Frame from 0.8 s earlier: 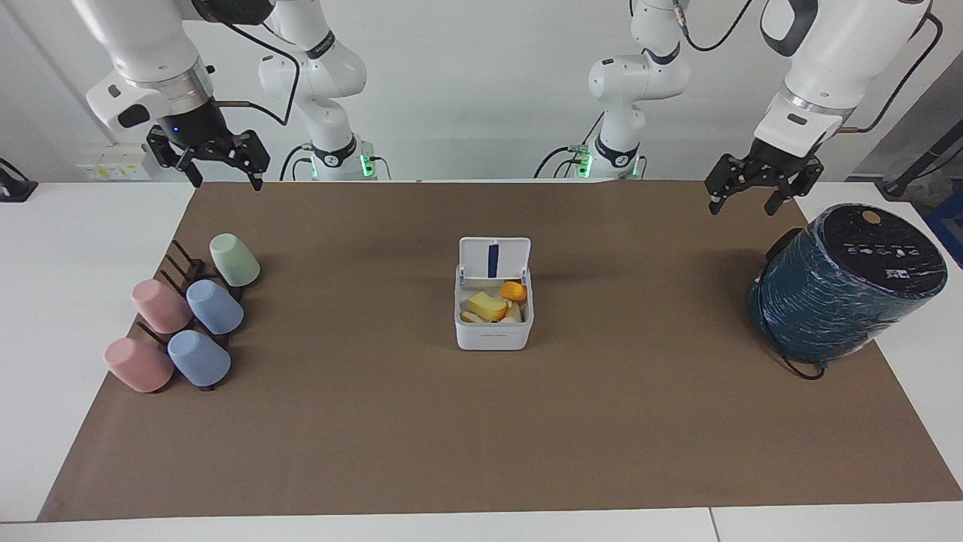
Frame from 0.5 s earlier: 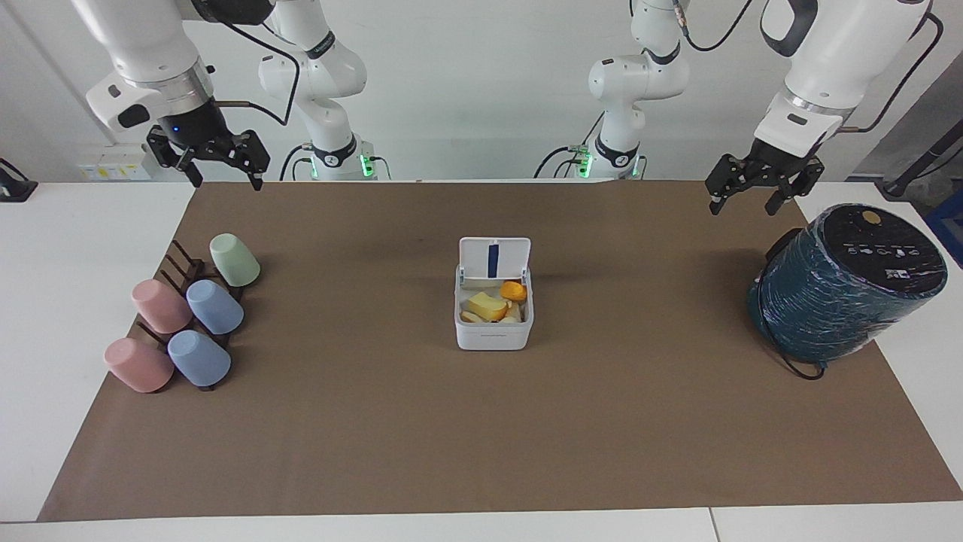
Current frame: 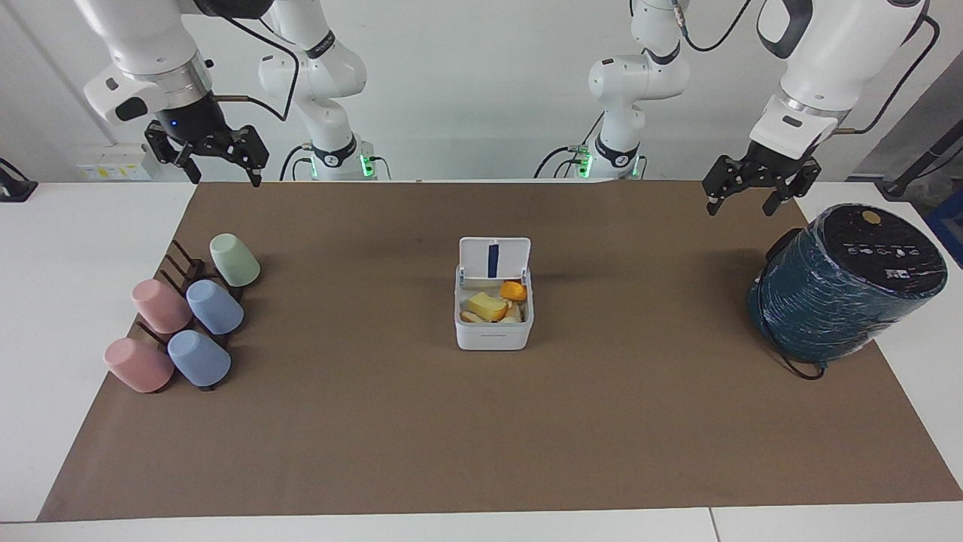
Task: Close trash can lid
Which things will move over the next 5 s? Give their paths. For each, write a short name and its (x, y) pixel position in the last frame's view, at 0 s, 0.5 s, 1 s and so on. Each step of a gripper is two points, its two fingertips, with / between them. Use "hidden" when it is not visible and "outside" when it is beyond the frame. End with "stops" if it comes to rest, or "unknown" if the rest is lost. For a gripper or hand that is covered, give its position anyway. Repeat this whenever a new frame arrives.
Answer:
white trash can lid: (494, 259) (494, 259) (494, 259) (494, 259) (494, 259) (494, 259) (494, 263) (494, 271) (494, 280) (494, 288) (494, 292)
robot's left gripper: (716, 211)/(768, 210) (688, 211)/(739, 211) (622, 210)/(670, 206) (559, 207)/(603, 202) (518, 207)/(548, 202) (502, 225)/(513, 223) (504, 239)/(504, 238) (505, 271)/(505, 271) (518, 293)/(519, 293) (510, 313)/(510, 313) (509, 314)/(509, 314)

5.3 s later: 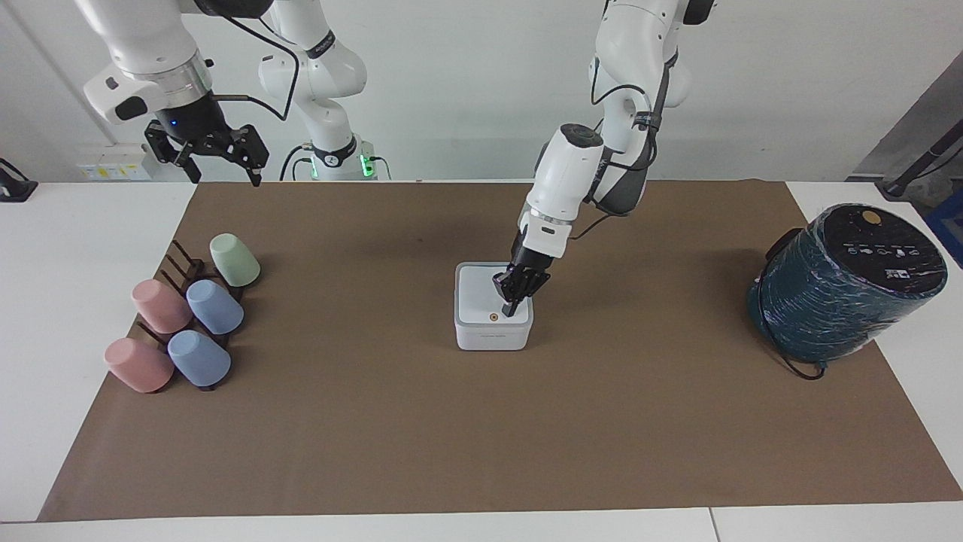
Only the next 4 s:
robot's left gripper: (509, 315)/(509, 315) (508, 316)/(508, 316) (507, 314)/(507, 314) (554, 289)/(558, 286) (656, 256)/(663, 254) (708, 224)/(720, 223) (707, 208)/(723, 207) (704, 207)/(743, 206) (702, 210)/(753, 208)

